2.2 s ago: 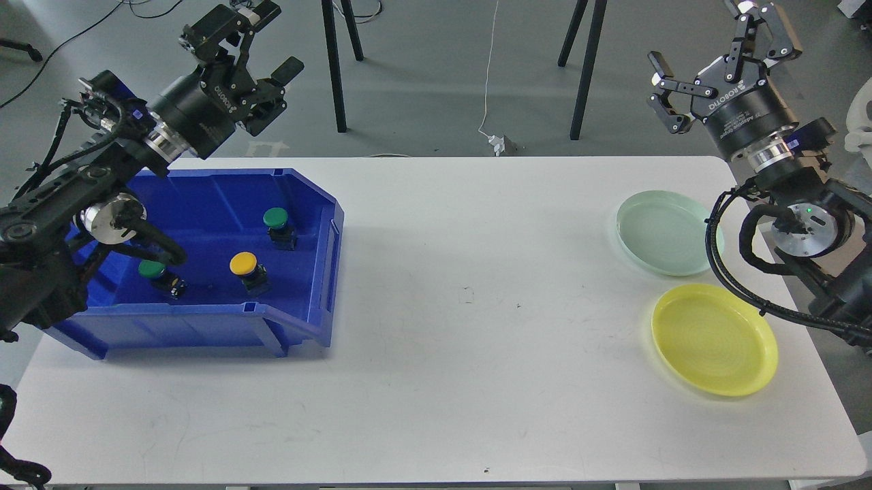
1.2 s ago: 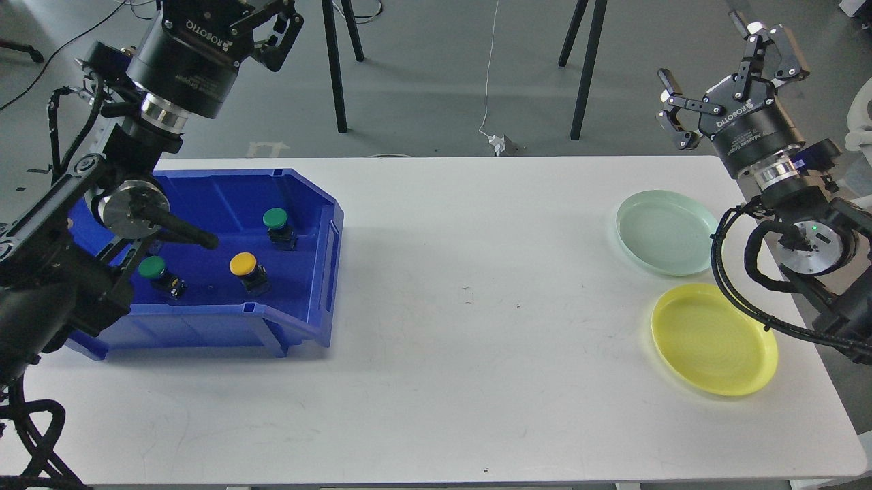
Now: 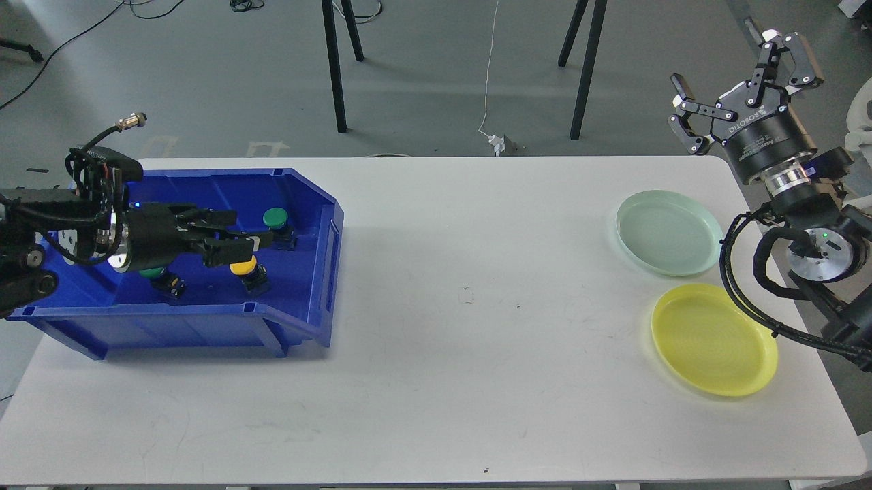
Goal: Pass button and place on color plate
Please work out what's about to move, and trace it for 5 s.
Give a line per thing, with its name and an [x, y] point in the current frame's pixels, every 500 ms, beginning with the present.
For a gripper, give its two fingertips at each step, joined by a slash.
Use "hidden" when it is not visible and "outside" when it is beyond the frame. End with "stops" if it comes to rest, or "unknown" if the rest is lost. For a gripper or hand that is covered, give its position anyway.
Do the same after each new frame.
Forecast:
yellow push button: [249, 272] [249, 272] [249, 272] [249, 272] [250, 271] [250, 246] [348, 174] [513, 159] [520, 127] stops
robot's left gripper: [265, 243]/[231, 226] [264, 259]/[230, 242] [267, 272]/[233, 255] [256, 274]/[227, 260] [252, 272]/[237, 265] [246, 261]/[240, 259] [285, 137]/[280, 137] [510, 155]/[508, 161] [495, 124]/[496, 133] stops
robot's right gripper: [749, 20]/[680, 72] [751, 27]/[682, 77] [752, 31]/[683, 82] [753, 34]/[685, 85] [754, 36]/[686, 86] [755, 37]/[687, 86] [769, 3]/[694, 57] [731, 21]/[661, 91] [684, 69]/[629, 134] [603, 92]/[568, 147] [570, 92]/[546, 142]

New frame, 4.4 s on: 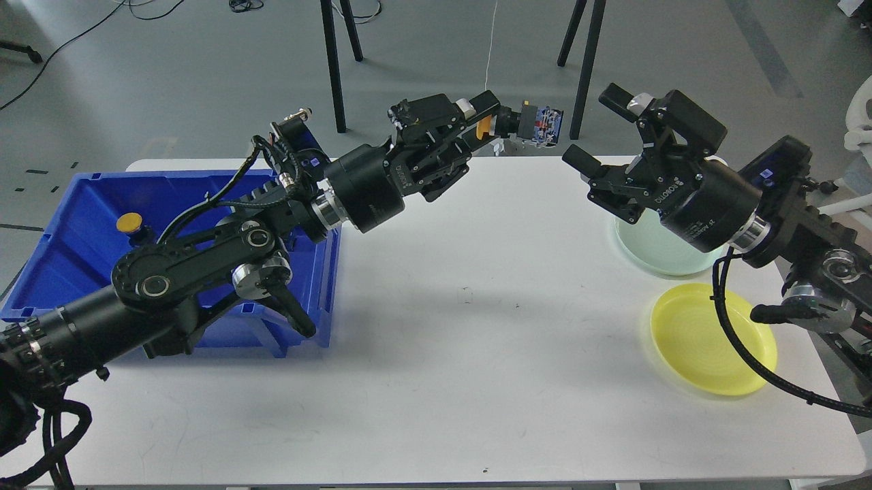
yellow push button: [520, 125] [519, 125] [517, 125] [512, 121] [511, 121] [512, 121] [535, 117] [612, 172] [711, 262] [737, 310] [737, 327]
robot's left gripper: [497, 124]/[498, 134] [497, 127]/[498, 137] [496, 125]/[496, 136] [489, 121]/[491, 132] [491, 124]/[492, 135] [489, 118]/[492, 145] [485, 103]/[494, 153] [479, 98]/[491, 150] stops
robot's right gripper: [607, 89]/[570, 146] [573, 91]/[549, 141] [543, 98]/[528, 140] [536, 101]/[526, 134] [519, 119]/[517, 126] [515, 121]/[515, 122] [523, 121]/[523, 121] [648, 137]/[647, 137] [716, 268]/[716, 268] [744, 315]/[744, 315] [740, 332]/[739, 332]

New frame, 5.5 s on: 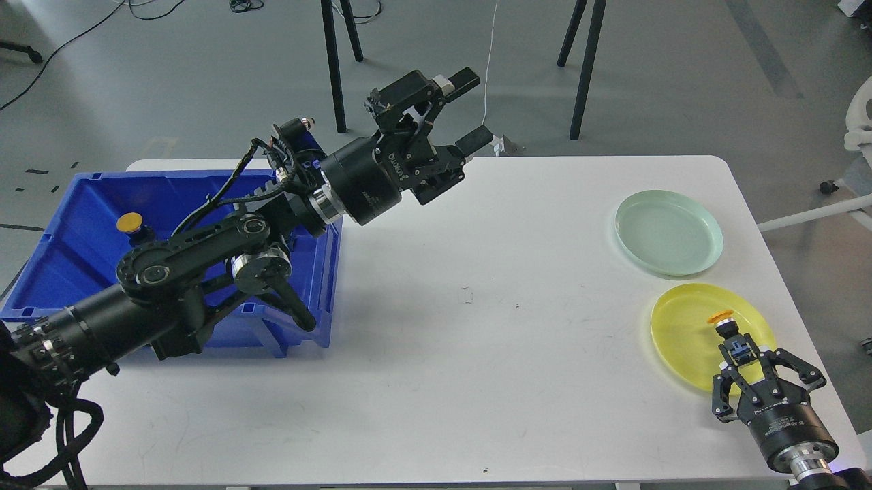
yellow push button: [733, 339] [739, 348] [743, 353] stops
green push button: hidden hidden [161, 278] [161, 278] [161, 278] [161, 278] [163, 276] [163, 275] [176, 249] [276, 182] [465, 142]
robot's left gripper: [478, 95]/[490, 148] [477, 94]/[490, 147] [321, 39]/[331, 88] [186, 234]/[151, 231] [185, 266]/[147, 261] [170, 266]/[129, 262] [166, 274]/[130, 270] [164, 274]/[140, 272] [156, 269]/[150, 269] [238, 151]/[233, 152] [475, 151]/[473, 157]
robot's right gripper: [748, 336]/[723, 346] [764, 318]/[702, 344] [768, 74]/[688, 115] [752, 47]/[671, 89] [755, 61]/[674, 102] [754, 64]/[673, 105] [754, 65]/[673, 106] [754, 69]/[674, 110] [756, 73]/[675, 114] [787, 57]/[702, 100] [726, 95]/[674, 152]

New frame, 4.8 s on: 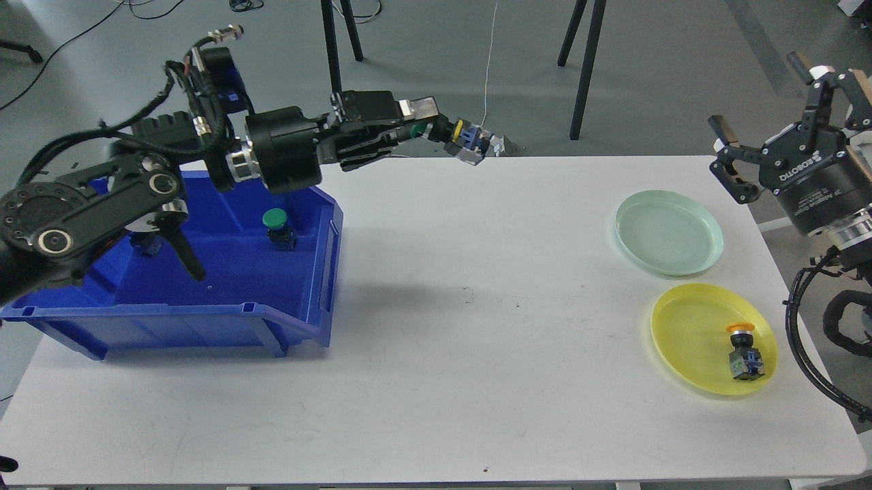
green push button: [452, 137] [493, 151] [493, 150] [492, 149] [491, 147] [490, 146] [524, 139] [610, 121] [723, 203] [704, 215] [680, 223]
robot's left gripper: [436, 128]/[433, 134] [475, 148]/[474, 156] [475, 145]/[473, 154] [475, 145]/[473, 154] [474, 145]/[473, 154] [475, 143]/[473, 155] [476, 135]/[471, 169] stops
robot's right gripper: [785, 59]/[713, 116] [644, 121]/[602, 171] [569, 130]/[536, 176] [532, 118]/[509, 158] [512, 129]/[498, 157] [503, 140]/[503, 141] [507, 146]/[507, 146] [613, 118]/[613, 119] [736, 205]/[736, 205] [714, 216]/[714, 216] [692, 219]/[683, 235]

